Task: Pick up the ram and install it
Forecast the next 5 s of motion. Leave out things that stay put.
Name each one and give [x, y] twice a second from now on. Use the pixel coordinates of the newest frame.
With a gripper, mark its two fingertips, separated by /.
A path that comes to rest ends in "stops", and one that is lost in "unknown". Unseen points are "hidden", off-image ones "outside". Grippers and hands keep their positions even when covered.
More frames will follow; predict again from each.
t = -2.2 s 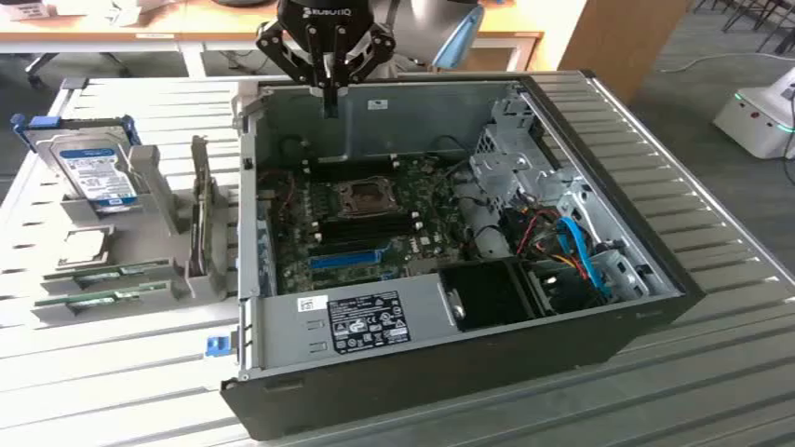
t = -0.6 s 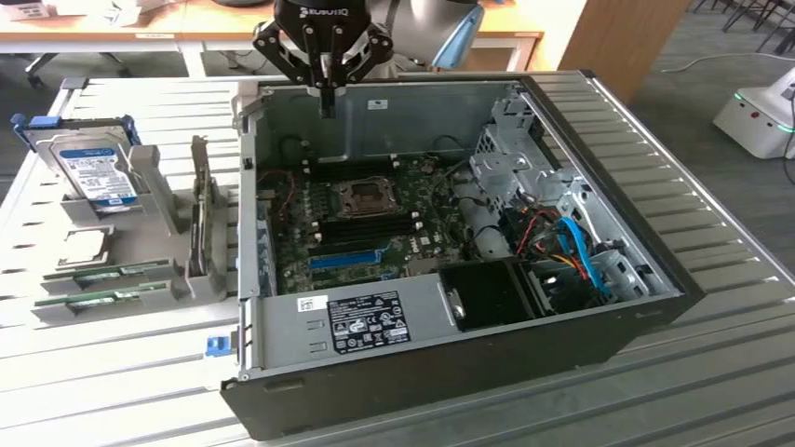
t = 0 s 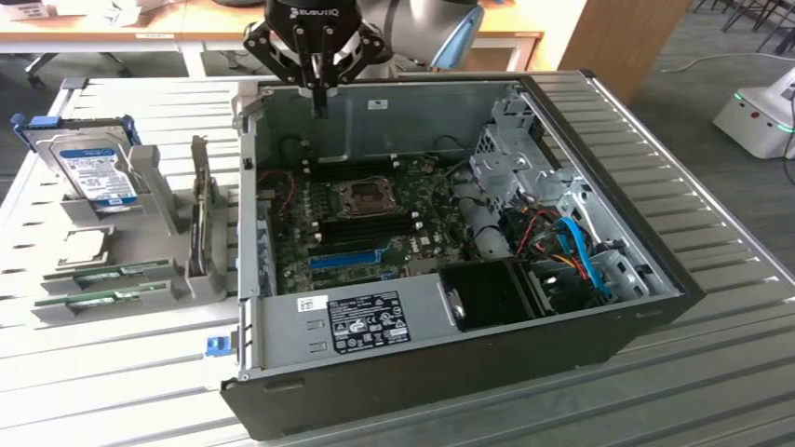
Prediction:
black two-finger gripper: [318, 118]/[325, 118] [309, 118]/[317, 118] [302, 118]/[310, 118] [297, 119]/[304, 119] [291, 119]/[299, 119] [284, 120]/[292, 120] [277, 120]/[285, 120] [268, 120]/[276, 120] [261, 121]/[268, 121] [252, 123]/[260, 123] [245, 124]/[253, 123]

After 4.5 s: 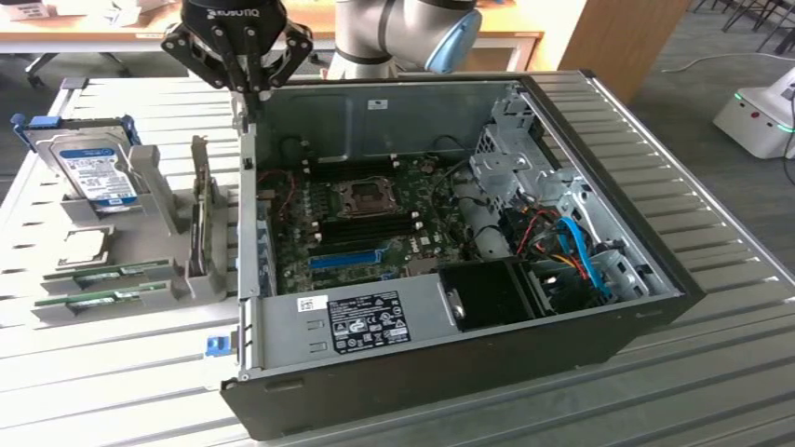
black two-finger gripper: [252, 123]/[260, 123] [245, 124]/[253, 123] [237, 124]/[245, 123] [227, 124]/[236, 124] [219, 125]/[227, 125] [210, 126]/[218, 125] [200, 127]/[209, 126] [191, 128]/[199, 127] [182, 129]/[191, 127] [173, 129]/[182, 128] [164, 130]/[172, 129]

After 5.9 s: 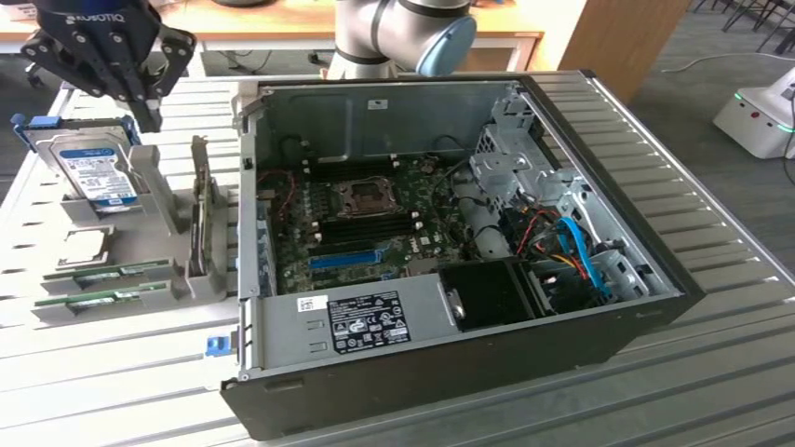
black two-finger gripper: [147, 132]/[155, 130] [135, 133]/[144, 132] [125, 134]/[134, 133] [113, 135]/[123, 134] [100, 136]/[110, 135] [87, 137]/[97, 136] [75, 138]/[84, 137] [63, 139]/[73, 137] [52, 140]/[62, 138] stops

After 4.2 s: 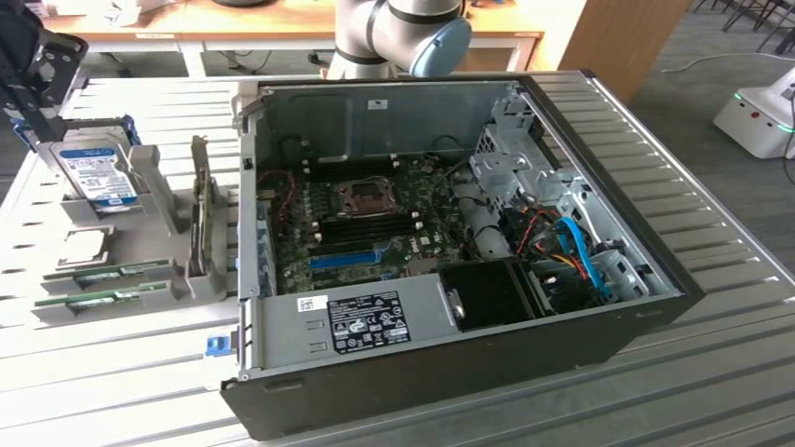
black two-finger gripper: [48, 140]/[58, 139] [48, 140]/[58, 139] [44, 141]/[54, 140] [40, 142]/[50, 140] [40, 142]/[50, 141] [40, 142]/[50, 141] [38, 143]/[48, 142] [37, 147]/[47, 145] [36, 150]/[46, 149] stops

